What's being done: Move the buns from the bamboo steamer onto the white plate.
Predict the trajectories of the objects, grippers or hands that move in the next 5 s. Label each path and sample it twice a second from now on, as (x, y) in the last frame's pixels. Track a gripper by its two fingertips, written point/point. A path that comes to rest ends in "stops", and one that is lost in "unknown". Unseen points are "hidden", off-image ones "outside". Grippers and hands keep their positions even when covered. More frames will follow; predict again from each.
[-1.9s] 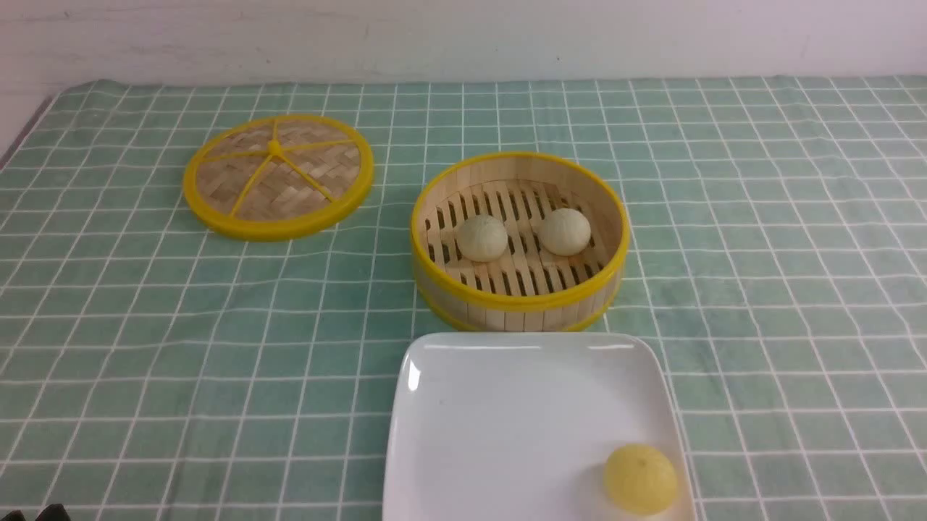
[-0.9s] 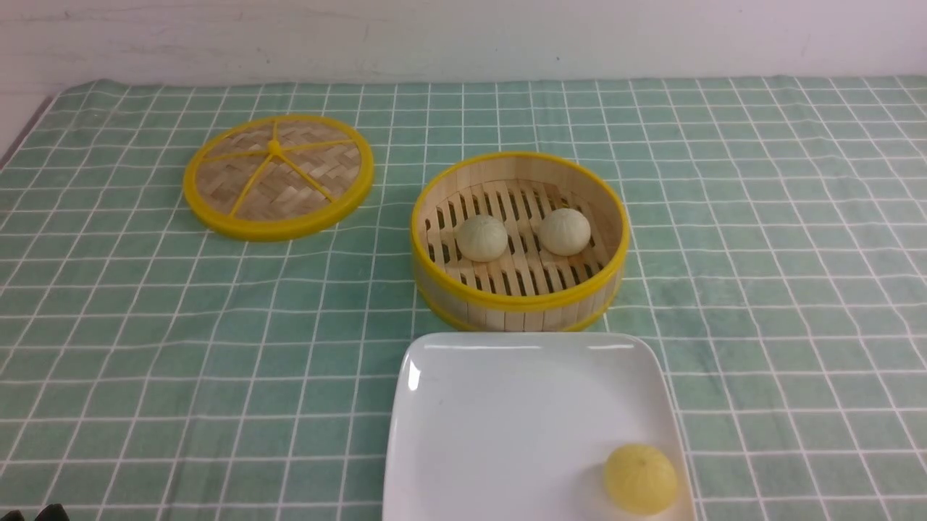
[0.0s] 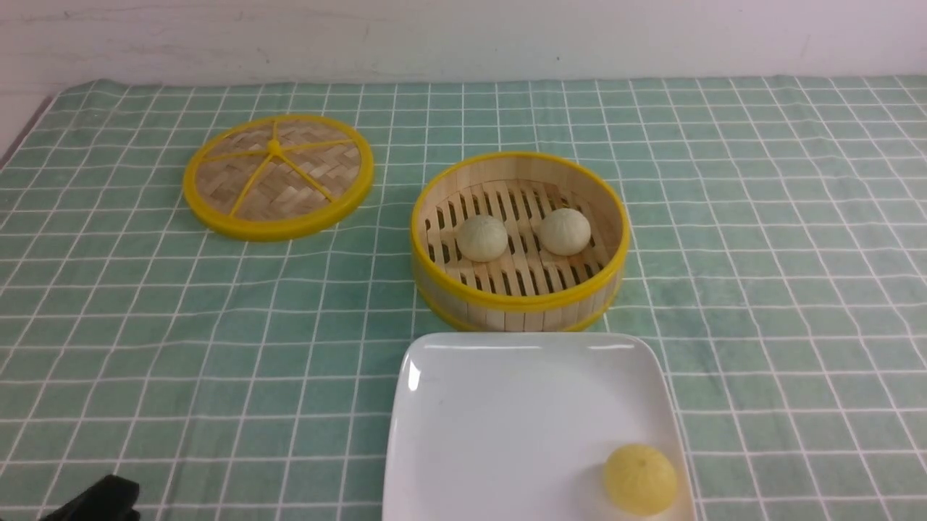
pale round bun: (565, 232) (565, 232) (565, 232) (565, 232) (567, 230) (566, 233) (611, 271) (588, 405) (583, 435) stops
robot's left gripper: (122, 520)/(122, 495) (50, 452)/(67, 440) outside outside outside (207, 503)/(214, 500) (206, 496)/(215, 492) (204, 485)/(215, 481) (199, 452)/(211, 447) (252, 367)/(253, 367) (425, 207)/(450, 205)
robot's right gripper: outside outside (769, 430)/(770, 430) (579, 289)/(581, 289) (548, 212)/(568, 205) (551, 227)/(572, 218) (596, 250)/(599, 249) (573, 401)/(580, 398) (603, 361)/(653, 339) (921, 394)/(922, 394) (901, 446)/(902, 446)

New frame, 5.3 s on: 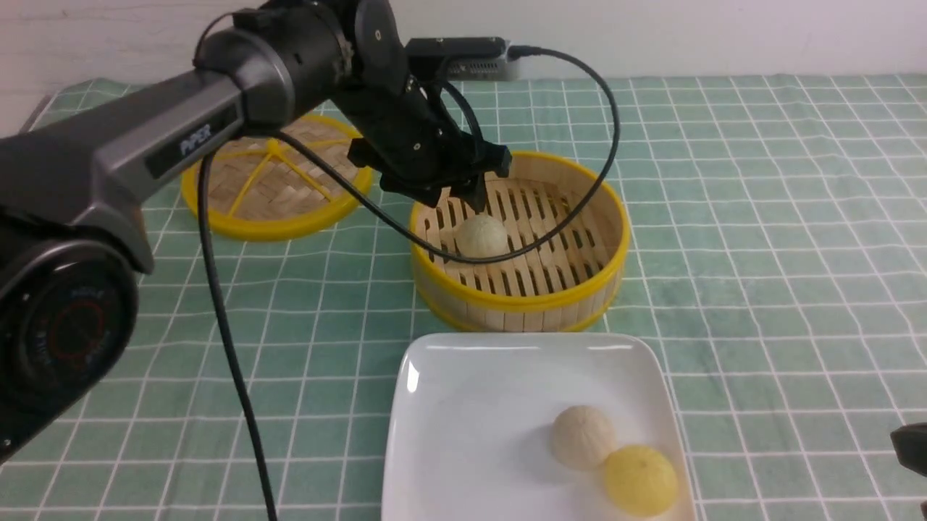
pale round bun: (482, 237) (486, 239) (489, 247) (500, 356) (510, 474) (491, 460) (481, 457) stops
robot's left gripper: (441, 199)/(483, 203) (468, 242)/(492, 242) (470, 179)/(473, 179) (503, 387)/(506, 388) (516, 454)/(521, 456) (436, 414)/(482, 428) (409, 378)/(460, 396) (423, 393)/(437, 400) (438, 390)/(438, 390) (427, 382)/(427, 382) (332, 270)/(333, 271)
robot's right gripper: (900, 446)/(902, 445) (900, 446)/(902, 445) (899, 447)/(903, 445) (895, 448)/(901, 445) (893, 449)/(901, 445) (899, 455)/(907, 450) outside outside outside outside outside

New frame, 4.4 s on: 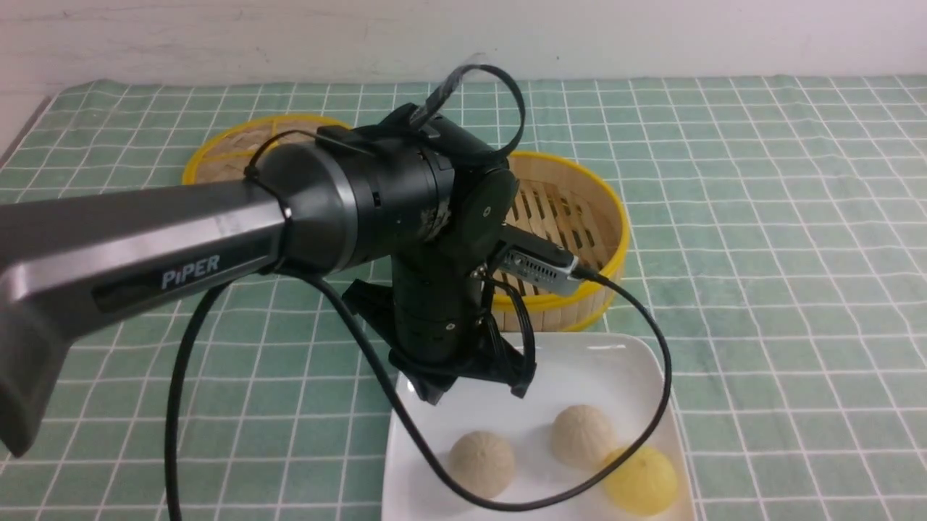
robot's left gripper: (435, 390)/(435, 390) (362, 303)/(362, 303) (153, 162)/(157, 163) outside (115, 382)/(119, 384) (188, 465)/(193, 467) (139, 471)/(147, 472) (33, 506)/(44, 504) outside outside outside

